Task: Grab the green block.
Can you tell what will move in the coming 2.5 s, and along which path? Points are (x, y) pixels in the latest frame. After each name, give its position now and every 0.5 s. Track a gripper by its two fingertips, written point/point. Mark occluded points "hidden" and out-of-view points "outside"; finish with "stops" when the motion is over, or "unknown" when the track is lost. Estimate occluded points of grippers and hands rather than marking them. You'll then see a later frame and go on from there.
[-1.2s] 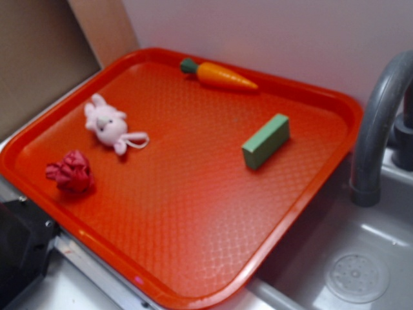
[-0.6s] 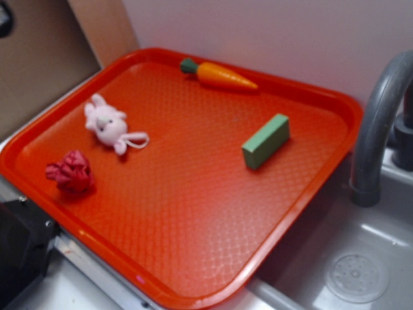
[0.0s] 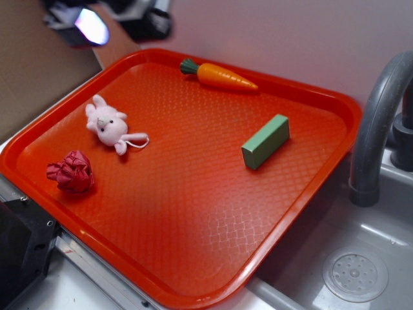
green block: (266, 141) (266, 141) (266, 141) (241, 149) (196, 119) (100, 42)
robot gripper: (90, 44)/(146, 39) (211, 102)/(266, 113) (252, 136)/(306, 158) (242, 139)/(278, 155) (206, 106)/(232, 117) (115, 28)/(143, 35)

